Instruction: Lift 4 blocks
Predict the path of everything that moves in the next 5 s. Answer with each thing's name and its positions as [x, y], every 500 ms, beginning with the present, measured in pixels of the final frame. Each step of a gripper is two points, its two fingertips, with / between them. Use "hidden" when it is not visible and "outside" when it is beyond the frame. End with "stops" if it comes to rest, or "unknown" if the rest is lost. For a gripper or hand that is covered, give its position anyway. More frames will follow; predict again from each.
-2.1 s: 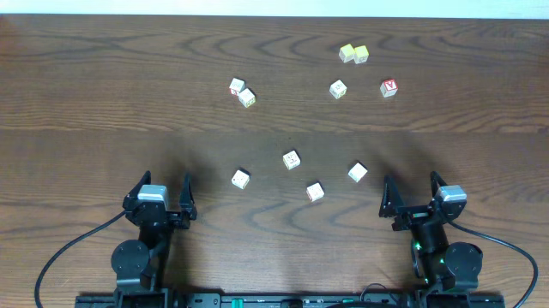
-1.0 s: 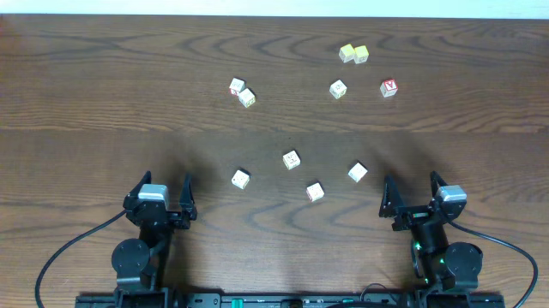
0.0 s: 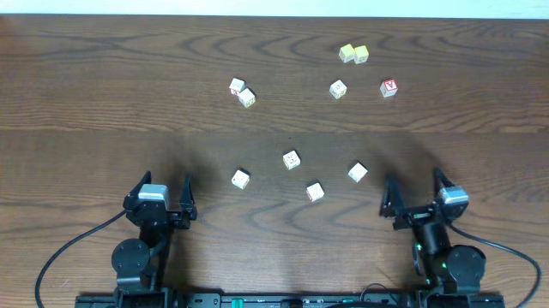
robot's right gripper: [386, 176]/[428, 169] [393, 193]/[417, 165] [381, 144]/[423, 142] [334, 188]/[375, 176] [328, 181]/[363, 161] [340, 179]/[369, 162] [344, 183]/[363, 171] [371, 173]/[381, 170] [391, 165]/[401, 166] [378, 167]/[401, 168] [345, 156]/[368, 153]

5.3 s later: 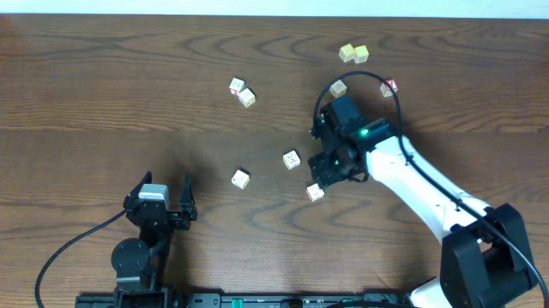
white picture block: [315, 192] hidden hidden hidden hidden hidden hidden [348, 160] hidden hidden hidden
robot's right gripper: [315, 177]/[339, 167] [301, 195]/[323, 182] [308, 193]/[323, 186] [327, 178]/[337, 177] [347, 158]/[357, 158] [343, 157]/[354, 157] [341, 161]/[362, 161] [343, 160]/[363, 163] [341, 155]/[360, 159] [348, 157]/[358, 159] [346, 158]/[355, 158]

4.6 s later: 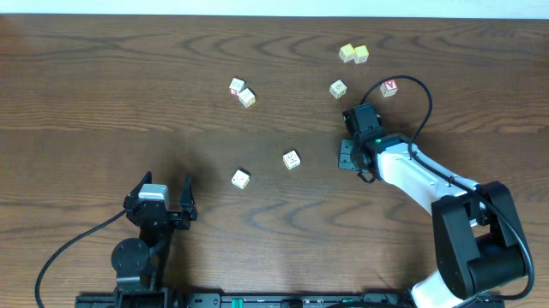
white picture block: [292, 160] [292, 160] [292, 160] [292, 160] [292, 160] hidden hidden hidden hidden hidden [328, 157]
robot's right gripper: [351, 157]/[360, 158] [346, 159]/[355, 158] [344, 162]/[363, 161] [308, 139]/[329, 133] [287, 156]/[308, 146] [285, 165]/[297, 159] [301, 165]/[311, 164] [320, 160]/[330, 161] [319, 160]/[334, 161] [316, 149]/[341, 149] [387, 122]/[431, 137]

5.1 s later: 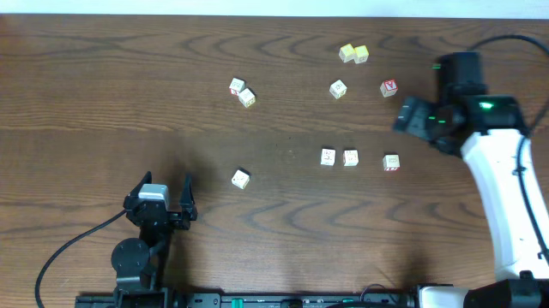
robot's left gripper: [152, 173]/[188, 176] [159, 172]/[195, 177] [192, 165]/[223, 188] [205, 145]/[231, 155] [209, 177]/[240, 184] [225, 175]/[251, 186] [232, 175]/[249, 184] [238, 172]/[251, 175] [227, 182]/[253, 186] [234, 177]/[252, 180] [241, 175]/[252, 176]
robot's right gripper: [406, 122]/[449, 141] [430, 123]/[471, 147] stops

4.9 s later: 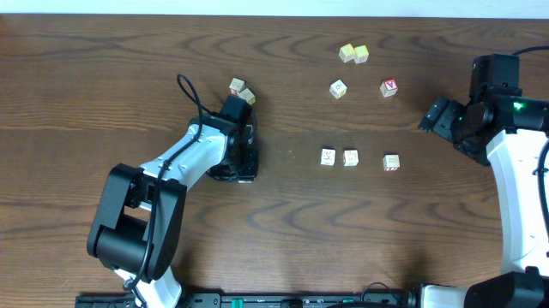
white block with red side: [391, 163] [391, 163] [391, 163] [391, 163] [391, 163] [391, 163] [389, 162] [382, 162] [366, 164] [360, 168] [360, 168]
robot's left gripper: [241, 176]/[251, 177] [255, 166]/[266, 167] [267, 160]/[278, 160] [267, 164]/[284, 164] [250, 153]/[279, 151] [177, 146]/[201, 138] [217, 145]/[218, 145] [244, 153]/[245, 153] [259, 153]/[260, 153] [253, 155]/[254, 155] [259, 158]/[260, 158]
robot's right gripper: [429, 123]/[471, 148] [429, 123]/[471, 148] [429, 123]/[471, 148] [429, 123]/[471, 148] [429, 123]/[471, 148] [429, 128]/[443, 136] [411, 155]/[411, 155] [389, 159]/[389, 159] [370, 160]/[370, 160] [372, 165]/[372, 165] [352, 125]/[352, 125]

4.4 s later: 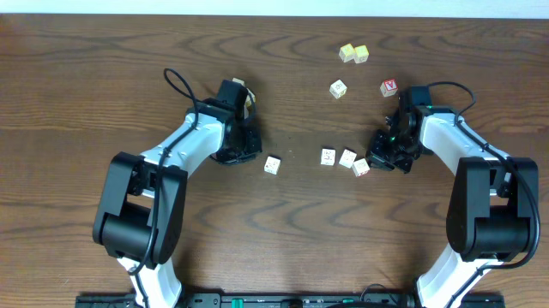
white picture block: [347, 158] [347, 158] [347, 158] [347, 158] [347, 158] [347, 158] [346, 161] [344, 166] [343, 170] stops
white picture block: [328, 157] [328, 160] [328, 164] [329, 167] stops
white picture block: [272, 165] [276, 166] [280, 166] [285, 167] [288, 166] stops
robot's left gripper: [253, 155]/[254, 155] [258, 158]/[259, 158] [263, 164]/[265, 163] [275, 164]/[277, 164] [281, 168]/[282, 168] [277, 168]/[278, 168] stops
robot's right gripper: [370, 164]/[370, 164] [365, 129]/[365, 129] [326, 145]/[326, 145] [326, 156]/[326, 156] [331, 156]/[331, 156] [363, 134]/[363, 134] [351, 152]/[351, 152] [341, 156]/[341, 156] [340, 157]/[340, 157] [378, 149]/[378, 149] [371, 167]/[371, 167]

